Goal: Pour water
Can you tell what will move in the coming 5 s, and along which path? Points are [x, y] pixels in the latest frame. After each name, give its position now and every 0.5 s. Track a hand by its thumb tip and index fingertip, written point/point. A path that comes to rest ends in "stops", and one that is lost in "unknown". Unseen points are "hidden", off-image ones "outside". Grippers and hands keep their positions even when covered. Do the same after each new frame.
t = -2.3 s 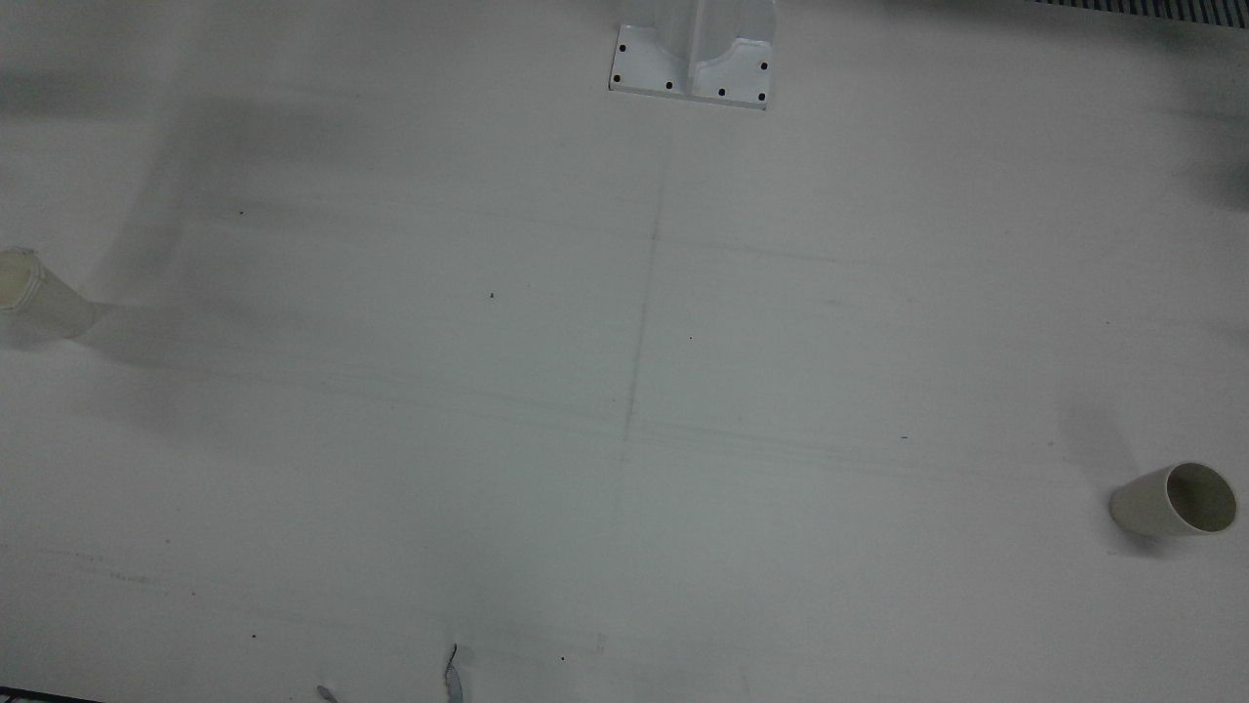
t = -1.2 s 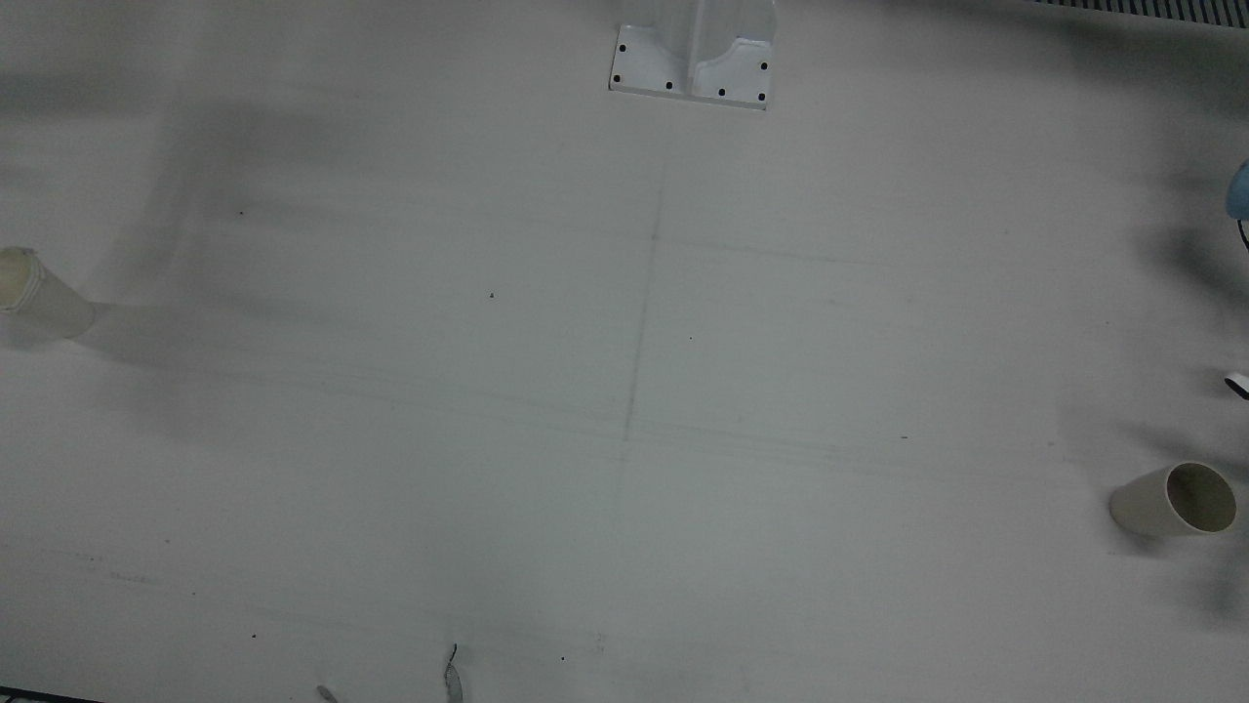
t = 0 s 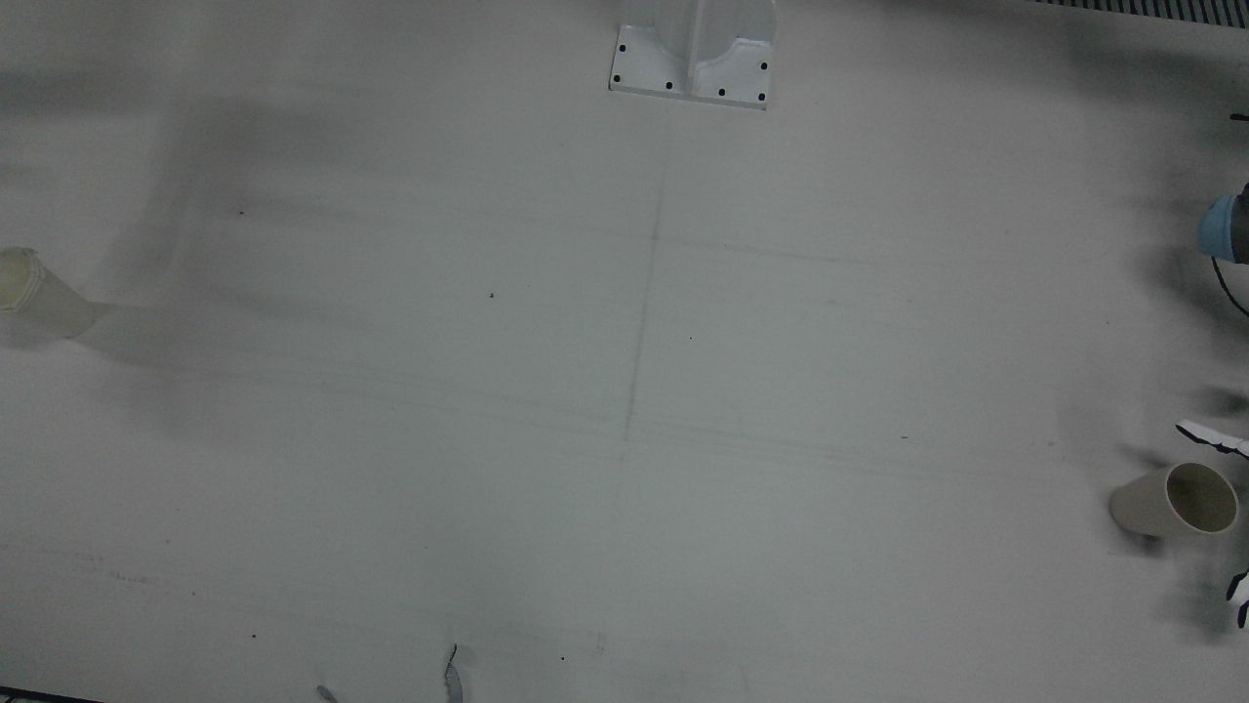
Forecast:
right robot hand: [1179, 426]/[1231, 596] [1145, 437]/[1195, 598] [1131, 444]/[1174, 571] [1130, 447]/[1163, 525] [1125, 453]/[1161, 525] [1121, 460]/[1159, 525] [1115, 461]/[1155, 524] [1110, 459]/[1151, 522] stops

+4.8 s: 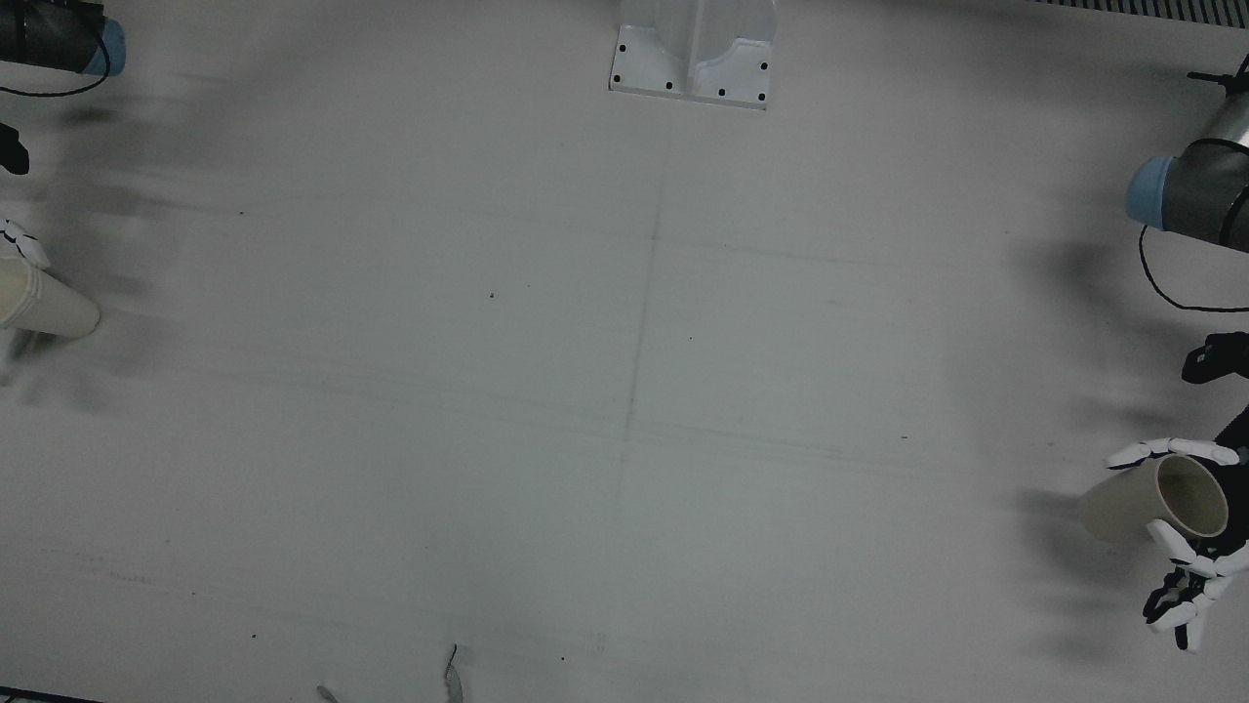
beige paper cup: [1153, 498] [1139, 497] [1125, 496] [957, 457] [777, 414] [666, 367] [596, 317] [594, 299] [732, 347] [870, 394] [999, 423]
translucent plastic cup: [33, 299] [19, 287] [5, 276] hidden hidden hidden hidden [429, 189] hidden hidden hidden
left robot hand: [45, 264]/[0, 336] [46, 271]/[11, 329] [47, 279]/[23, 323] outside outside outside outside [451, 269]/[511, 293] outside outside outside
right robot hand: [1108, 463]/[1149, 523] [1096, 460]/[1135, 521] [1084, 457]/[1121, 520] [920, 417]/[938, 476] [744, 375]/[742, 429] [643, 328]/[622, 381] [587, 279]/[546, 330] [589, 260]/[543, 312] [711, 304]/[688, 357] [834, 348]/[833, 403] [958, 378]/[971, 432]

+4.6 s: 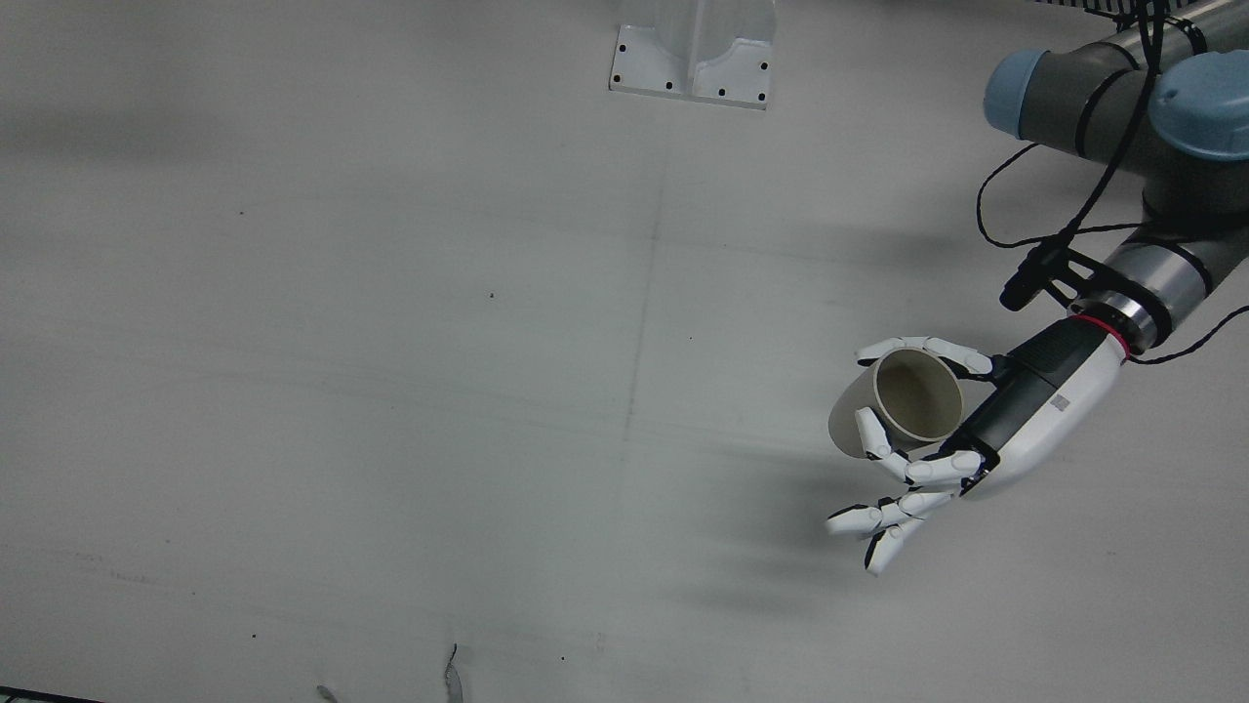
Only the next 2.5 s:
beige paper cup: [898, 404] [1025, 427] [1117, 447] [1148, 462] [1169, 475] [1189, 487]
right robot hand: [859, 357]/[863, 412] [984, 383]/[998, 437] [1074, 406]/[1096, 460] [1106, 423]/[1129, 475] [1129, 437]/[1147, 487] [1152, 450]/[1166, 499]

